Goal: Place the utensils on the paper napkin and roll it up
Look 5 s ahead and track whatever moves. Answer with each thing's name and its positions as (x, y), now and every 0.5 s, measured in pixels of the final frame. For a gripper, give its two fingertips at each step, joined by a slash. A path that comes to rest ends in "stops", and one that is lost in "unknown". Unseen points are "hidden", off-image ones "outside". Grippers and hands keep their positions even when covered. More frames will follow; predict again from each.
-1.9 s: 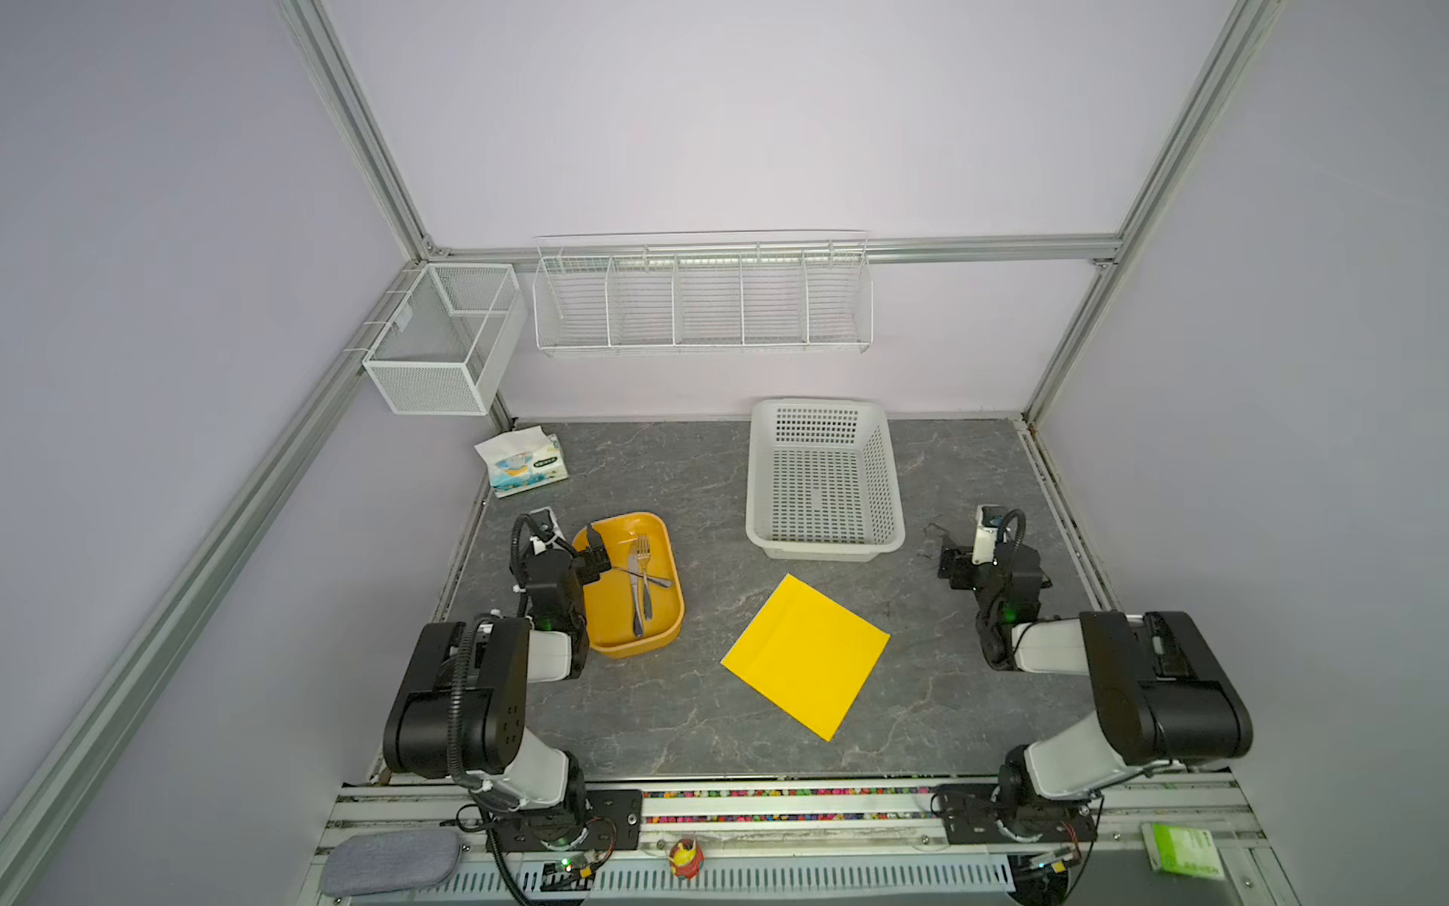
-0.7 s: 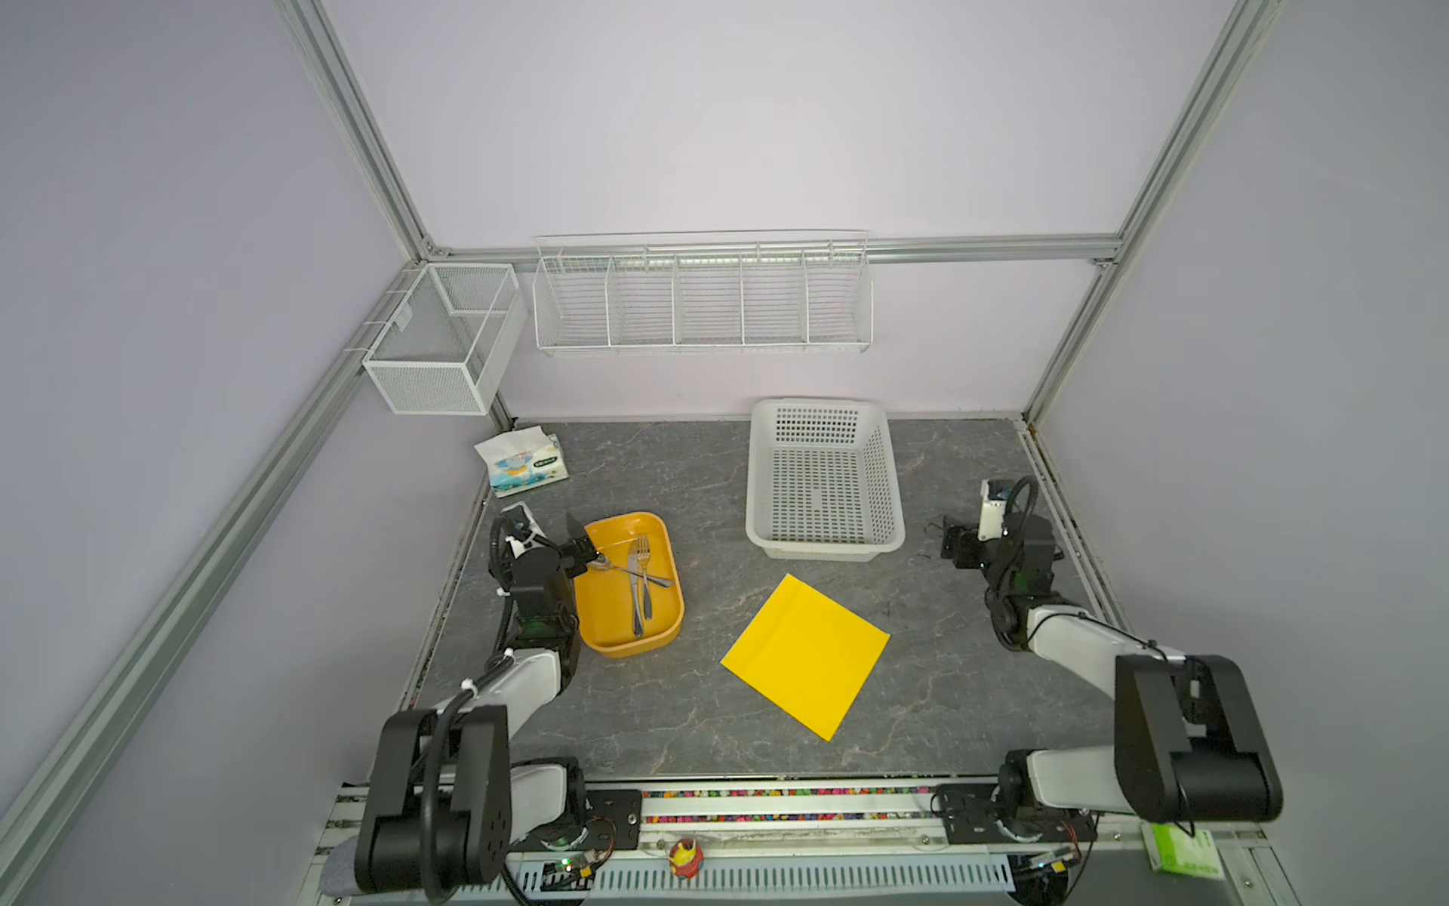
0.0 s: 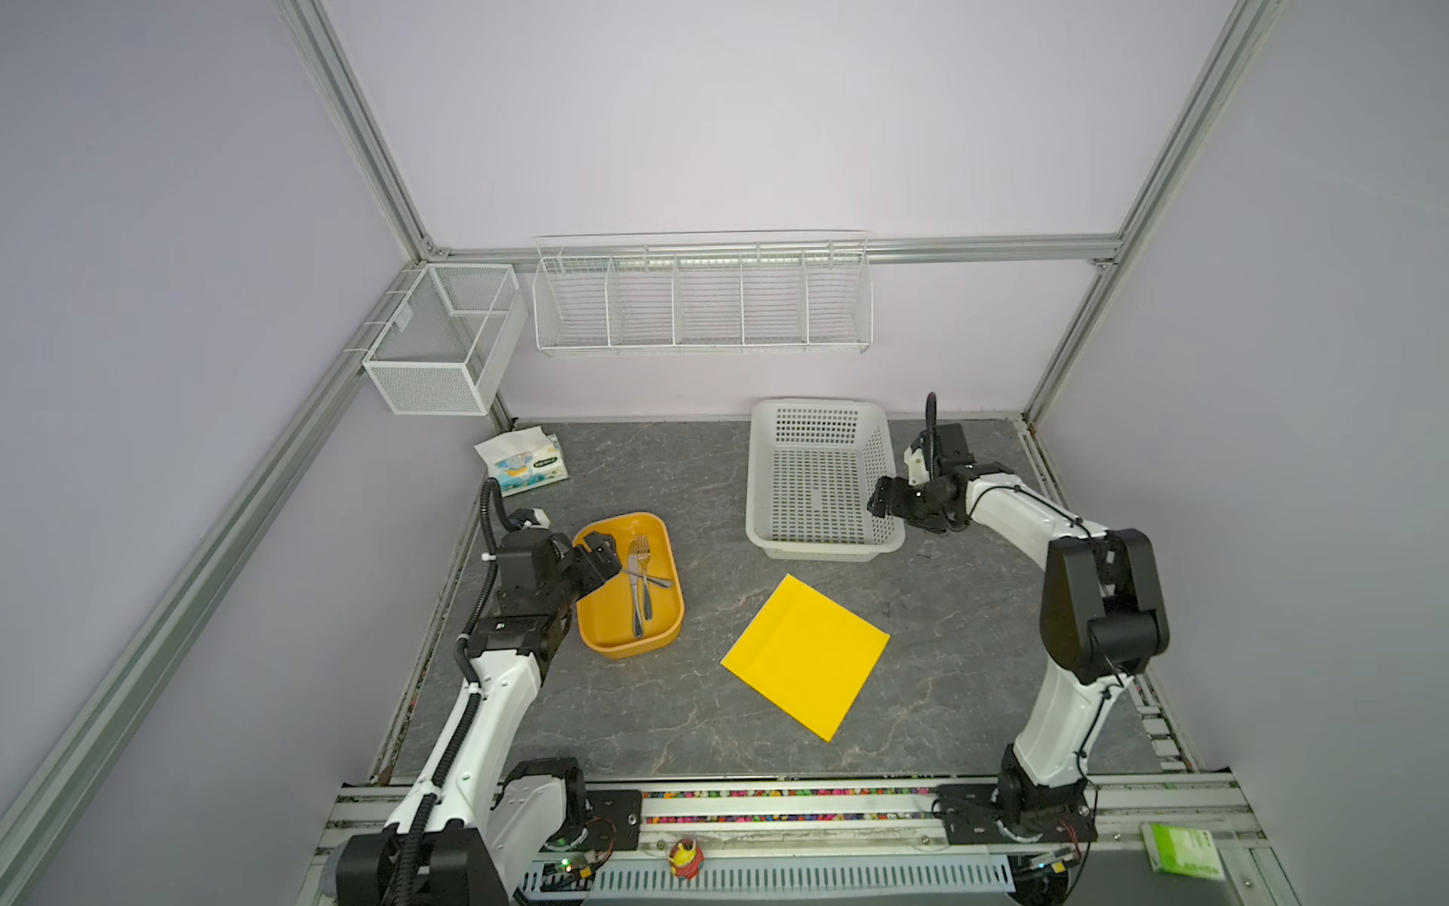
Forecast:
white perforated basket: (824, 478) (879, 488) (928, 503) stops
yellow paper napkin: (806, 655) (806, 655) (806, 655) (806, 655) (806, 655) (799, 651) (784, 645) stops
left gripper: (618, 571)/(605, 537) (623, 593)/(608, 557) (632, 587)/(620, 557) (625, 577)/(641, 565) (624, 577)/(650, 573) (626, 577)/(650, 573) (627, 575)/(650, 571) stops
right gripper: (874, 512)/(878, 492) (936, 523)/(940, 505) (978, 523)/(985, 501) (891, 575)/(880, 547) (833, 622)/(815, 596) (803, 647)/(786, 628) (784, 651)/(767, 636) (778, 633)/(756, 616) (798, 618)/(779, 592) (810, 614)/(795, 585) (811, 619)/(798, 589)

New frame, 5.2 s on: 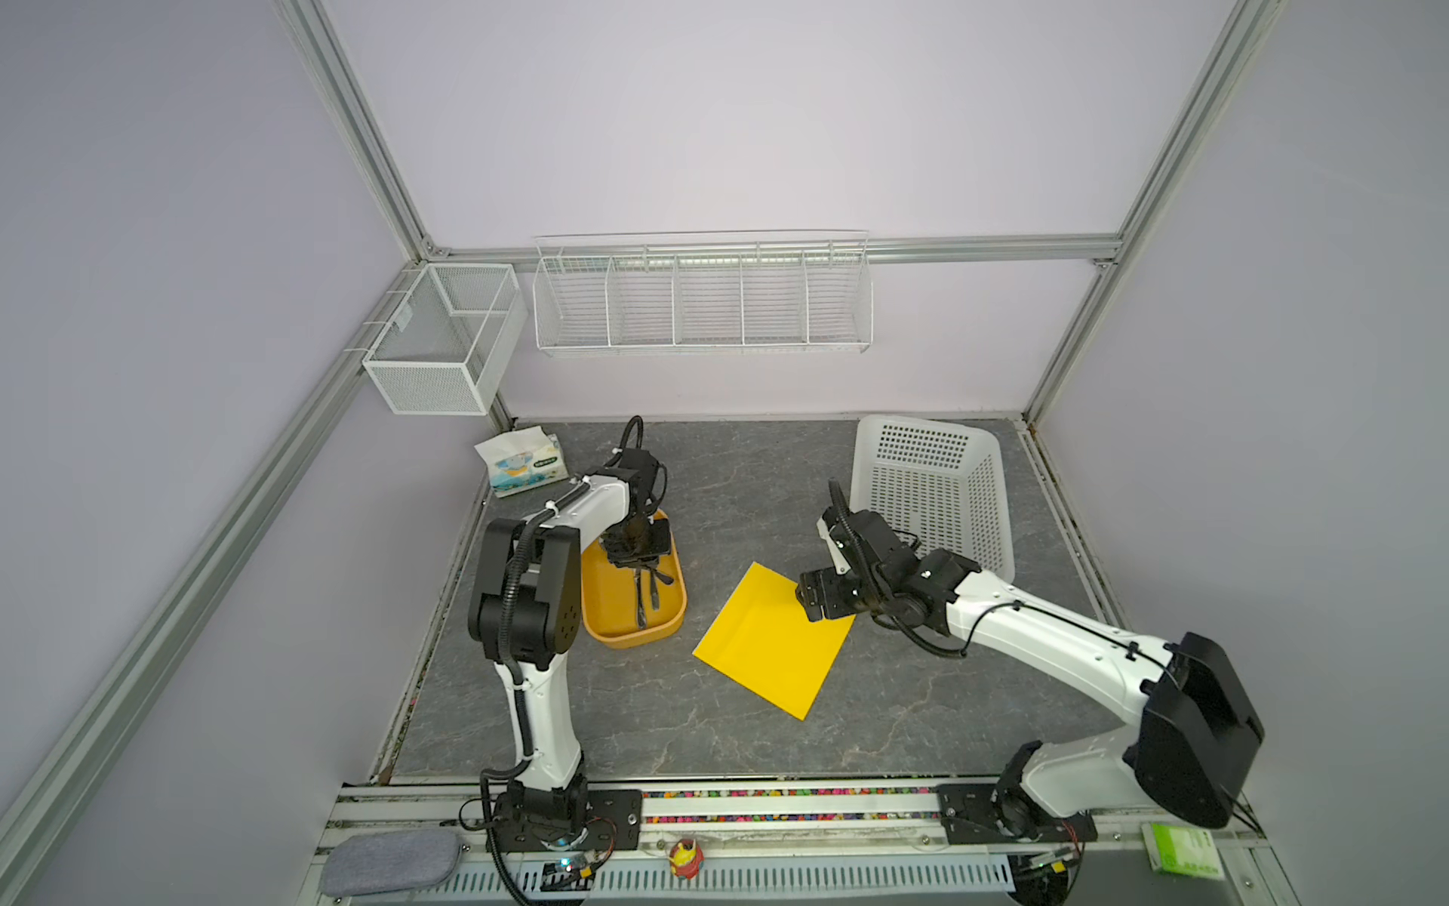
metal fork: (650, 569) (650, 569) (644, 573) (685, 589) (755, 609) (769, 609) (784, 609) stops
left gripper: (638, 559)/(654, 557) (641, 555)/(652, 555) (636, 558)/(647, 556) (678, 574)/(690, 573) (748, 596)/(759, 596) (762, 598)/(774, 597) (777, 600)/(788, 598) stops
right gripper: (811, 621)/(797, 591) (826, 614)/(817, 582) (837, 609)/(828, 574) (847, 605)/(839, 569) (856, 603)/(851, 567) (865, 607)/(862, 571) (875, 611)/(872, 575) stops

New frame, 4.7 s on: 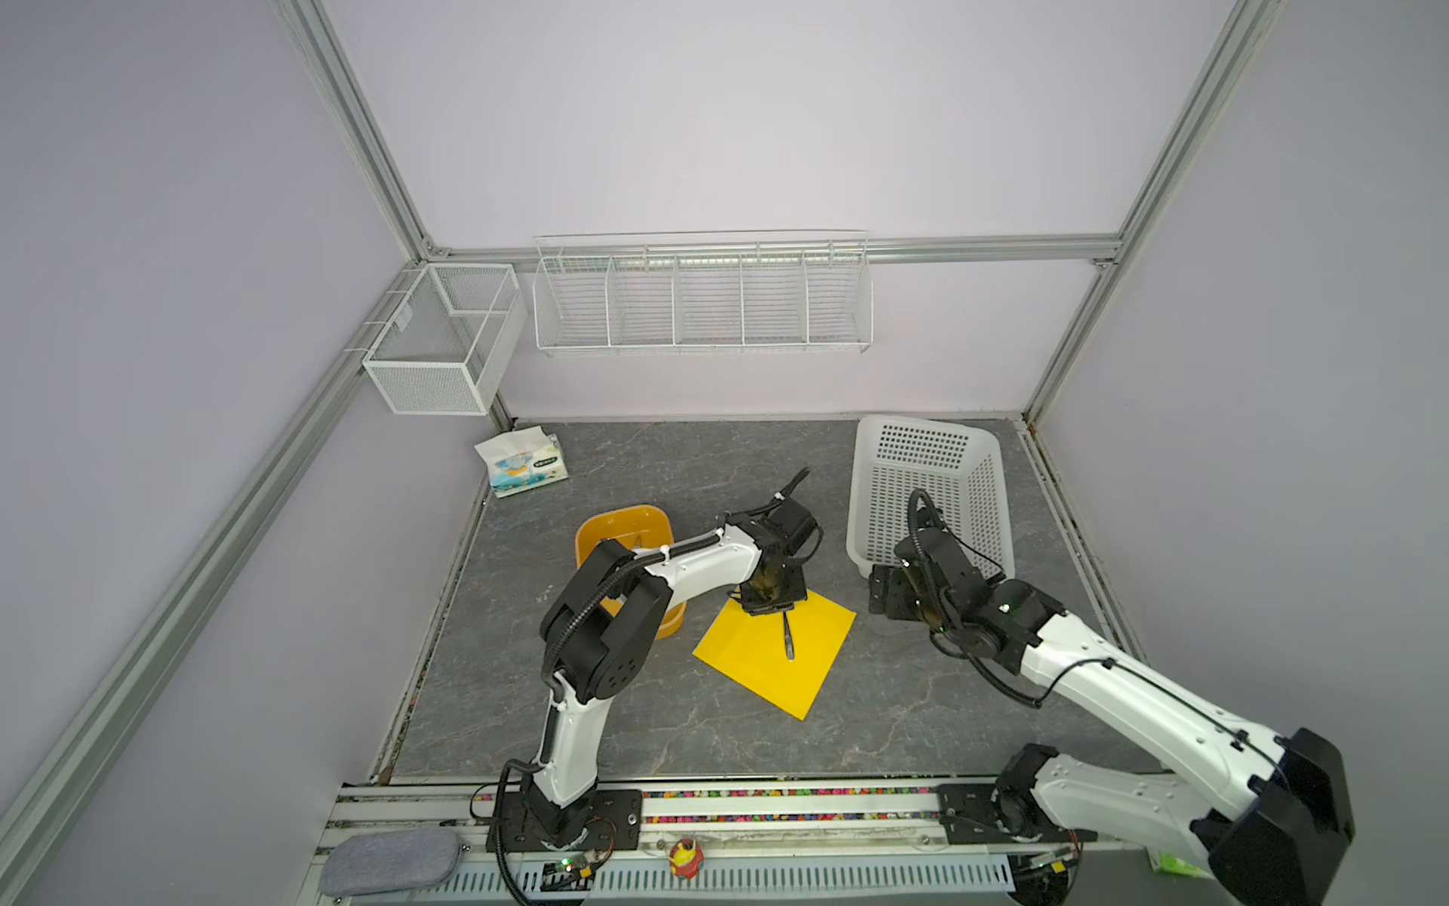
left gripper: (777, 605)/(788, 602) (777, 605)/(788, 602) (773, 607)/(787, 605) (770, 609)/(786, 607) (769, 607)/(788, 605) (753, 601)/(775, 598) (679, 579)/(702, 577) (638, 573)/(662, 569) (624, 574)/(648, 567) (624, 568)/(645, 561) (616, 573)/(636, 567)
right gripper: (872, 612)/(872, 578) (872, 612)/(872, 578) (872, 612)/(872, 578) (872, 612)/(872, 578) (872, 612)/(872, 578) (867, 611)/(864, 577) (843, 606)/(827, 574) (804, 605)/(783, 576) (765, 605)/(743, 580) (767, 606)/(749, 582) (772, 605)/(758, 581)

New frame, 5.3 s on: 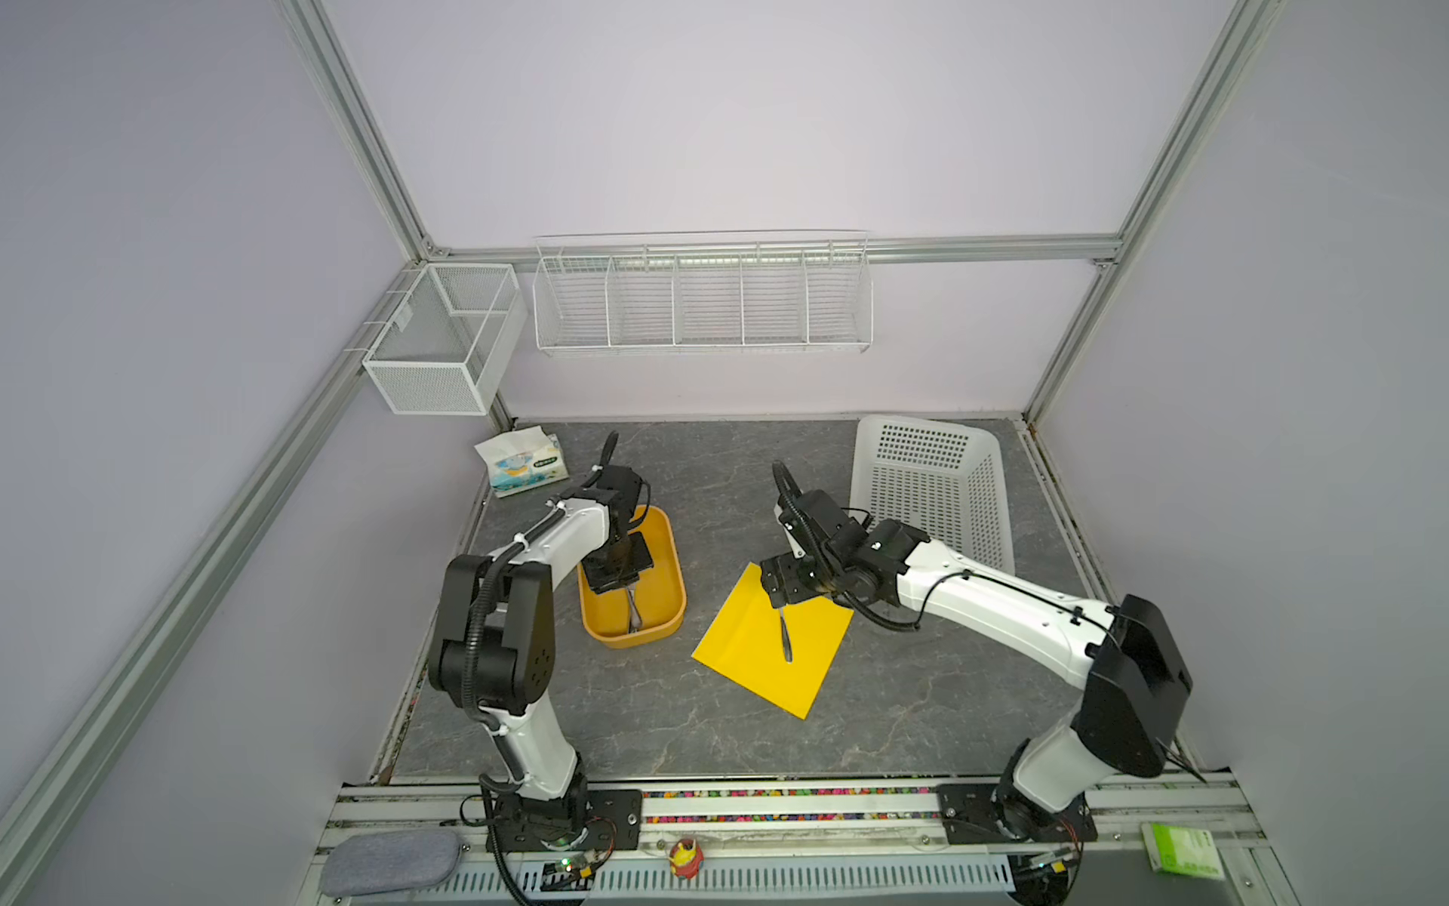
metal spoon: (625, 587) (627, 587) (627, 585) (629, 580) (634, 573) (646, 550) (653, 541) (654, 539) (657, 539) stops
left gripper: (614, 582)/(632, 578) (609, 582)/(627, 576) (614, 576)/(627, 572) (616, 570)/(628, 565) (623, 564)/(629, 557) (636, 543)/(641, 536) (646, 540)/(651, 534) (651, 544)/(656, 536) (651, 546)/(655, 537) (654, 543)/(658, 534) (661, 539)/(664, 530)
right gripper: (774, 605)/(763, 580) (777, 605)/(765, 580) (777, 605)/(765, 580) (776, 607)/(763, 582) (774, 612)/(758, 587) (735, 606)/(707, 584) (705, 600)/(676, 581) (700, 607)/(678, 584) (702, 623)/(681, 599) (706, 615)/(684, 594) (713, 591)/(692, 572)

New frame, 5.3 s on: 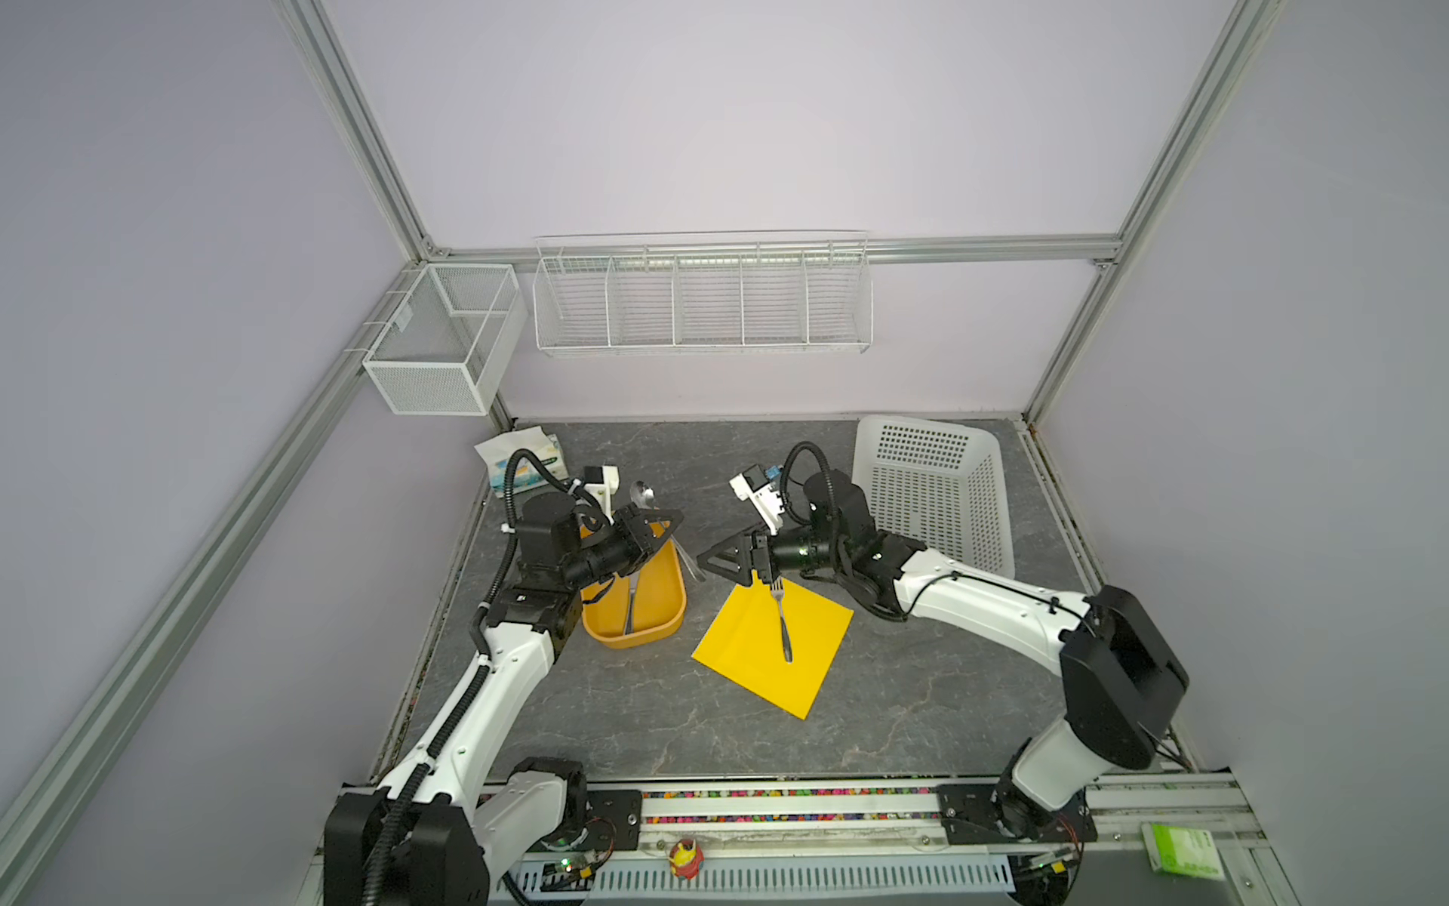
metal spoon: (668, 532) (674, 526) (680, 528) (683, 532) (685, 531) (708, 553) (740, 585) (758, 603) (758, 614) stops
left gripper: (666, 537)/(668, 528) (673, 532)/(675, 522) (677, 530)/(679, 520) (679, 533)/(681, 524) (683, 535)/(685, 525) (704, 553)/(711, 546) (734, 580)/(745, 576) (750, 597)/(763, 594) (752, 609)/(763, 607) stops
right gripper: (718, 575)/(697, 557) (713, 574)/(697, 560) (715, 580)/(697, 567) (723, 588)/(702, 572) (724, 587)/(704, 570) (773, 587)/(751, 561) (819, 593)/(799, 559) (838, 598)/(820, 562) stops

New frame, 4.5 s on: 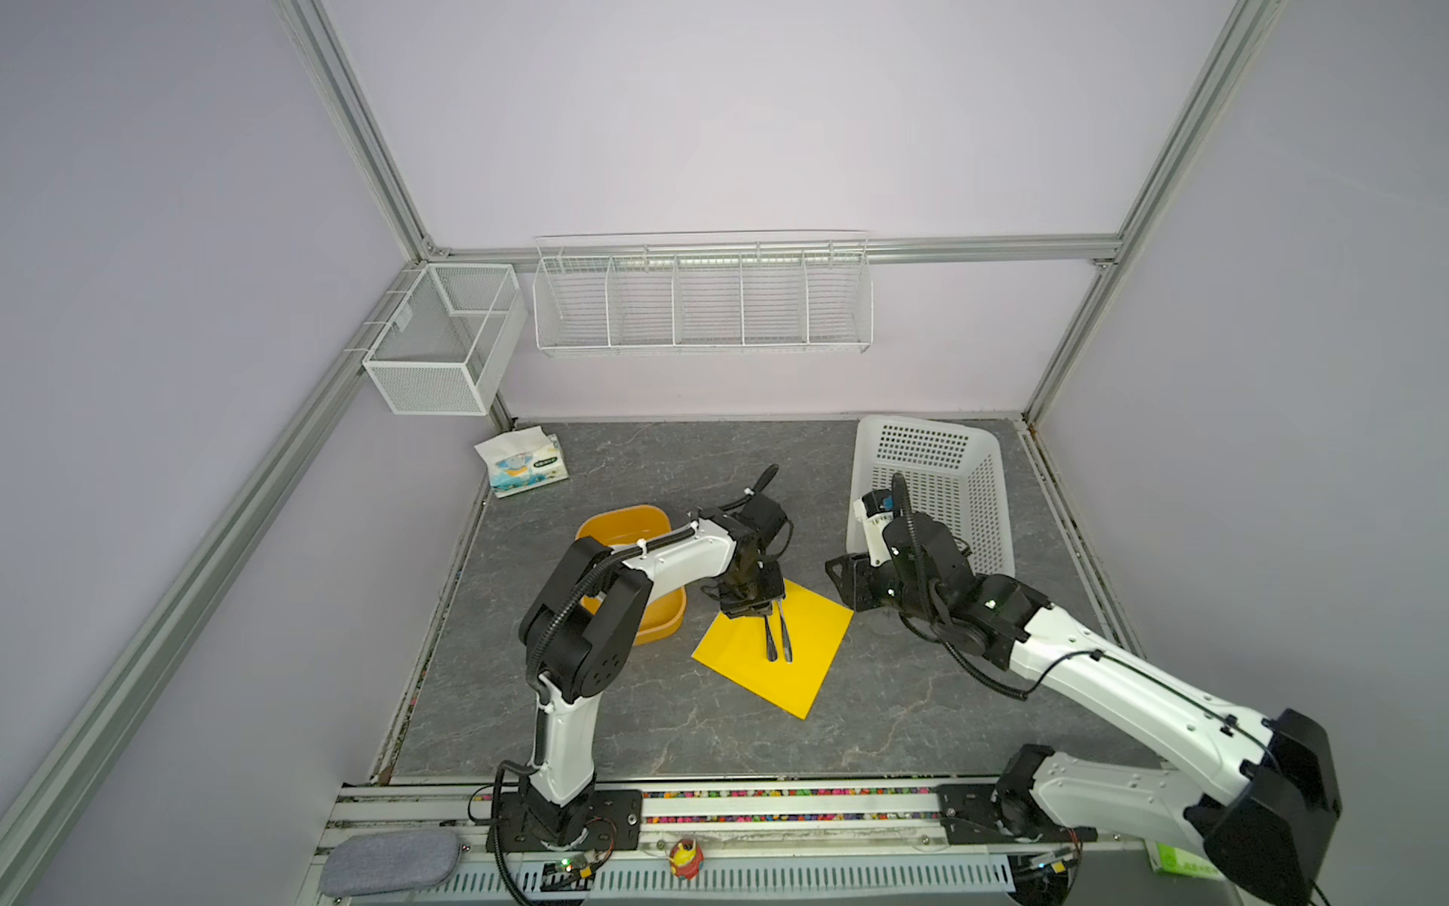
left gripper: (756, 609)/(768, 607) (756, 609)/(768, 607) (756, 612)/(770, 609) (754, 609)/(777, 605) (745, 600)/(770, 596) (679, 571)/(704, 562) (616, 587)/(643, 582) stops
right gripper: (842, 600)/(824, 564) (842, 600)/(824, 564) (842, 600)/(824, 564) (842, 600)/(824, 564) (842, 600)/(824, 564) (820, 596)/(797, 562) (772, 600)/(747, 571) stops

